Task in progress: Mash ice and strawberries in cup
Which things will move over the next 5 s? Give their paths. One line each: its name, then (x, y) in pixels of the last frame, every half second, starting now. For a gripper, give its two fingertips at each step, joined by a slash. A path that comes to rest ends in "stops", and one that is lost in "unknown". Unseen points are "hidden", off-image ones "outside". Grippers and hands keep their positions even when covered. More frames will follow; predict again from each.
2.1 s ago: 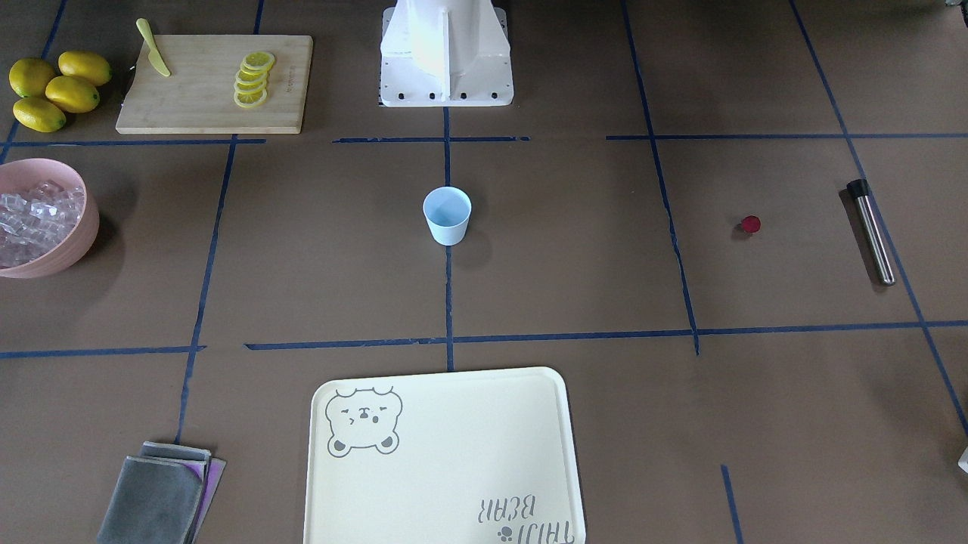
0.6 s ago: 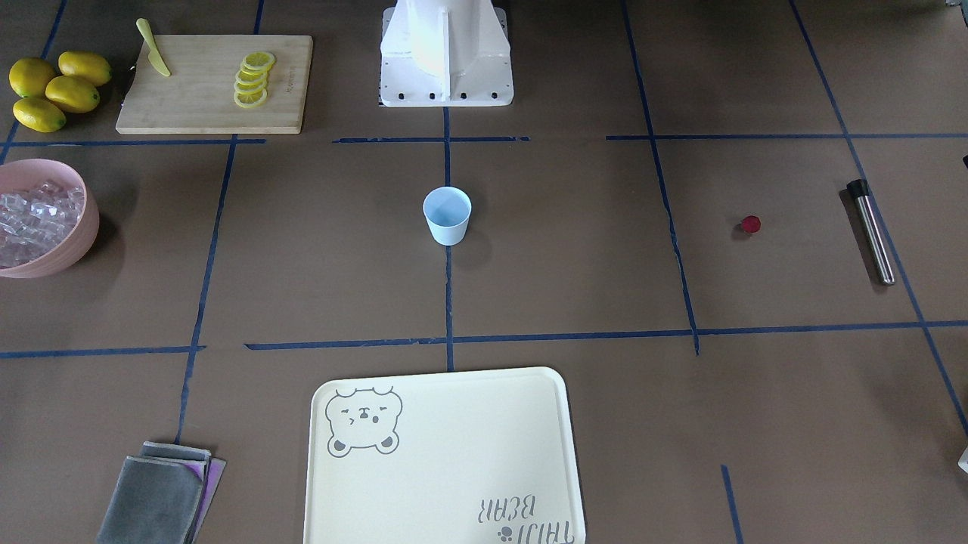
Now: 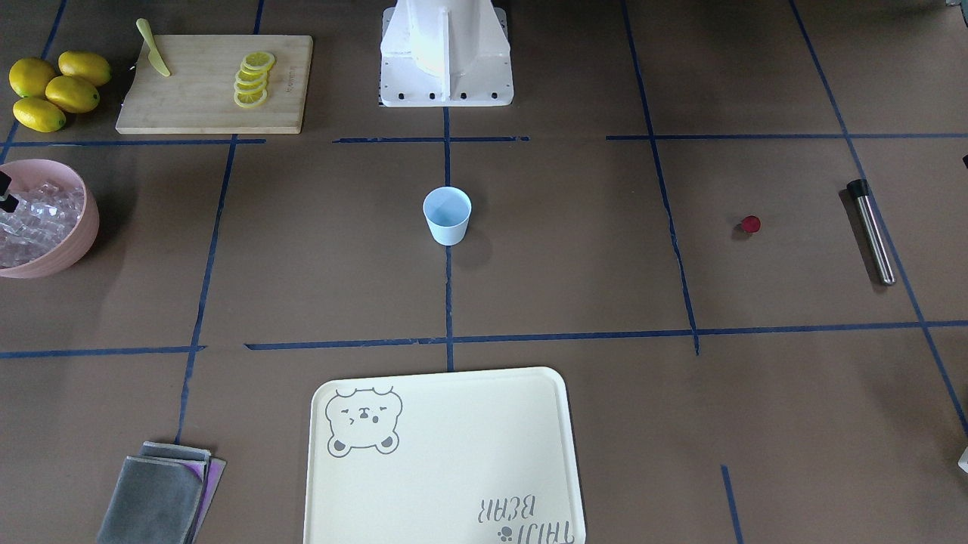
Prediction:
clear ice cube: (18, 224) (18, 224) (18, 224) (18, 224) (22, 223) (106, 211) (190, 199) (254, 190) hidden hidden hidden
robot's right gripper: (16, 209)/outside (44, 217)/outside (37, 226)/outside (33, 228)/outside (24, 227)/(9, 224) (18, 222)/(2, 221) (102, 213)/(88, 213) (313, 180)/(301, 180) (430, 181)/(418, 179) (448, 187)/(436, 185) (455, 190)/(413, 185)

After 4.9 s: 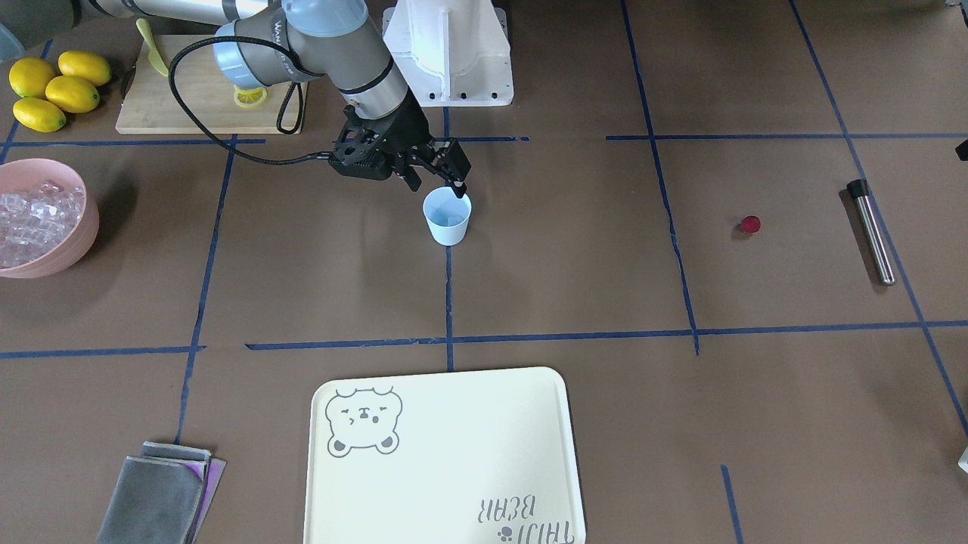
robot's right gripper: (457, 190)/(420, 185) (338, 211)/(293, 203) (132, 211)/(87, 200) (47, 202)/(9, 180) (29, 212)/outside (24, 218)/outside (29, 218)/(2, 190) (29, 219)/(0, 189) (29, 219)/outside (31, 220)/(1, 189) (30, 219)/(6, 194)

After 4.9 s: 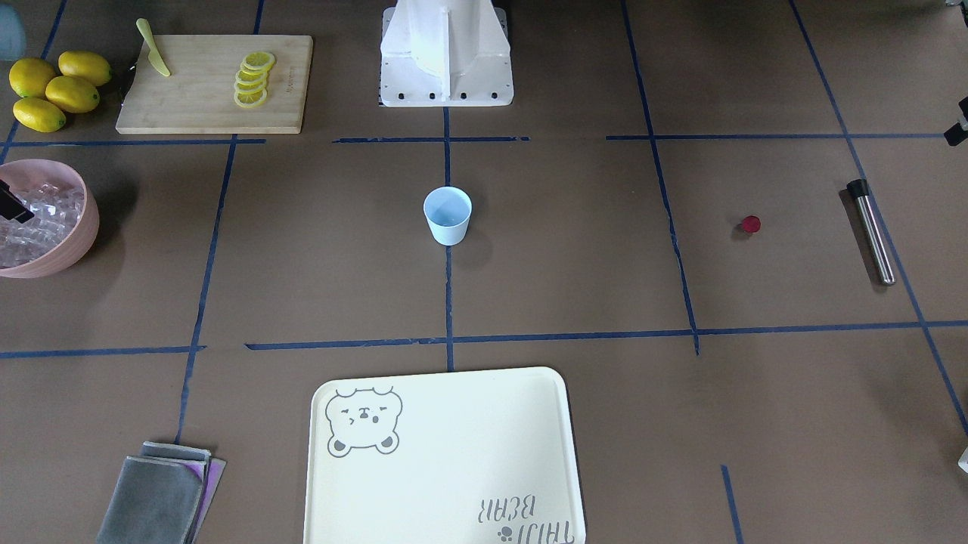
clear ice cube: (26, 218) (23, 214) (23, 210) (133, 200) (244, 191) (346, 184) (432, 184) (447, 220) stops
robot's right gripper: (30, 219)/(6, 194) (26, 213)/(16, 203) (24, 211)/(14, 201) (64, 223)/(52, 215) (225, 203)/(211, 200) (379, 176)/(364, 173) (442, 178)/(427, 176) (448, 180)/(430, 177) (453, 182)/(411, 175) (324, 194)/(277, 181) (161, 213)/(112, 197)

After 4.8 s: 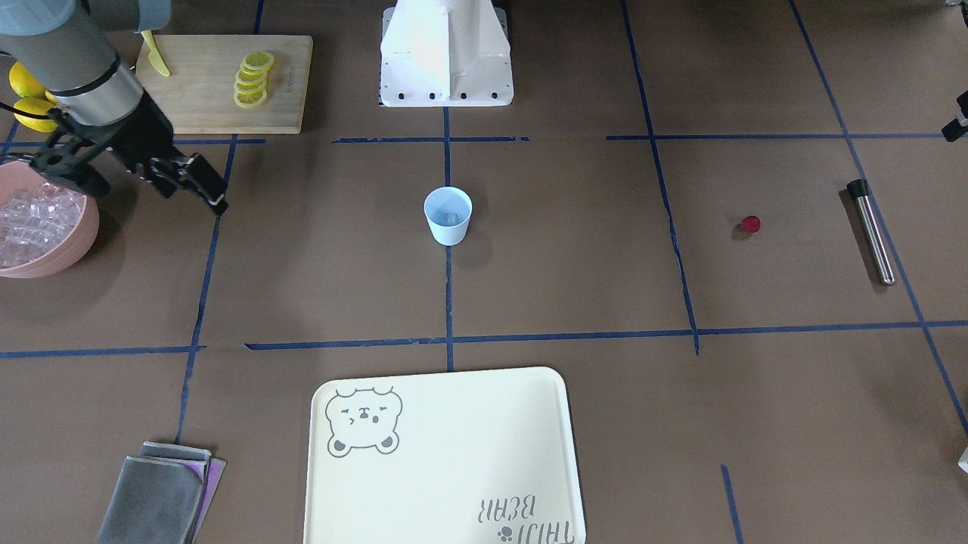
clear ice cube: (48, 213) (48, 213) (48, 213) (48, 213) (48, 213) (48, 213) (48, 213) (71, 211) (169, 203) (266, 195) (355, 189)
robot's right gripper: (225, 209)/(177, 194) (94, 214)/(44, 195) (54, 230)/(7, 212) (48, 231)/(2, 212) (57, 219)/(19, 204) (59, 217)/(23, 203) (62, 217)/(28, 204) (54, 215)/(41, 210) (63, 194)/(49, 190) (184, 191)/(172, 189) (377, 186)/(364, 184)

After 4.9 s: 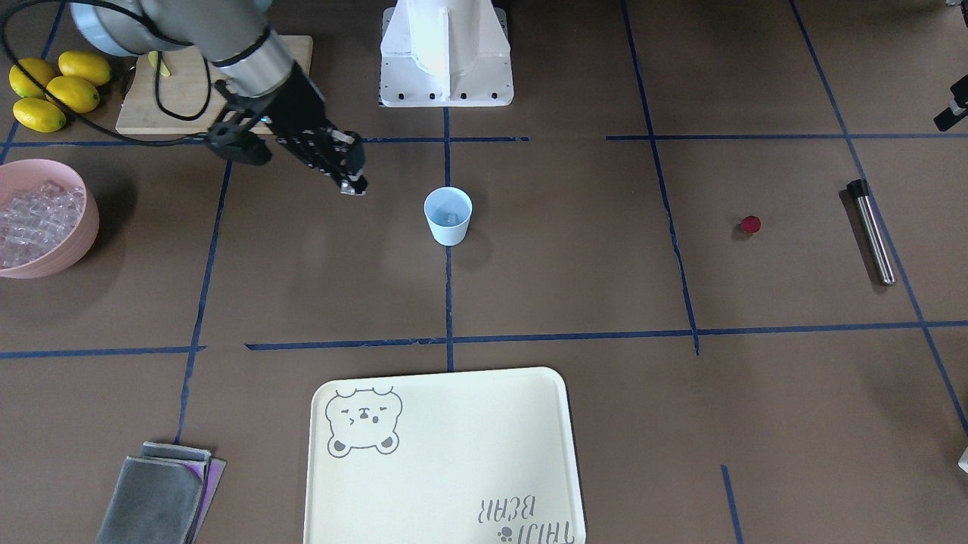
red strawberry: (750, 225) (750, 225) (750, 225) (750, 225) (750, 225) (750, 225) (750, 225) (714, 221) (668, 215) (622, 209) (568, 202)
clear ice cube: (351, 187) (385, 198) (418, 209) (446, 218) stops
robot's left gripper: outside/(940, 127) outside/(940, 127) outside/(939, 127) (936, 147)/(883, 144) (838, 186)/(785, 187) (785, 218)/(737, 220) (778, 221)/(730, 223) (774, 223)/(733, 225) (743, 220)/(727, 220) (647, 216)/(631, 215) (518, 190)/(502, 188)
robot's right gripper: (356, 186)/(343, 184) (444, 189)/(431, 187) (452, 191)/(433, 187) (432, 188)/(388, 180) (272, 201)/(227, 190) (227, 205)/(180, 196) (224, 207)/(177, 197) (223, 208)/(176, 198) (222, 207)/(175, 197) (204, 207)/(159, 197) (190, 207)/(145, 196)

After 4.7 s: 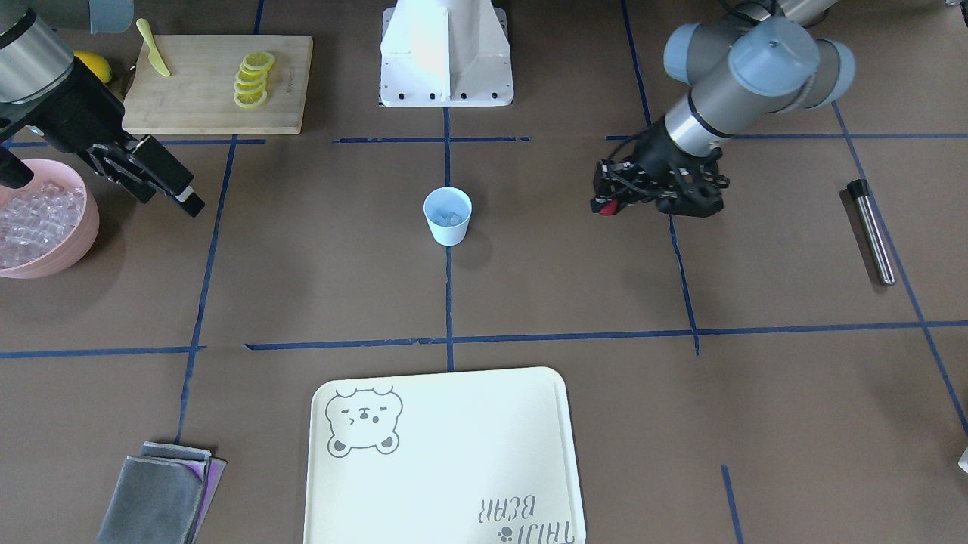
red strawberry: (608, 207) (551, 200) (493, 193) (446, 190) (448, 206) (449, 222) stops
robot's left gripper: (605, 208)/(590, 207) (492, 189)/(476, 186) (453, 186)/(436, 183) (451, 194)/(435, 190) (455, 198)/(433, 194) (487, 208)/(440, 198) (590, 229)/(544, 219) (769, 250)/(723, 241) (893, 272)/(844, 272) (926, 274)/(875, 275) (929, 268)/(880, 268)
robot's right gripper: (198, 208)/(152, 197) (189, 205)/(144, 194) (188, 202)/(143, 192) (188, 203)/(143, 193) (189, 203)/(144, 193) (184, 204)/(139, 194) (167, 204)/(122, 194) (163, 203)/(118, 193) (163, 197)/(118, 188) stops

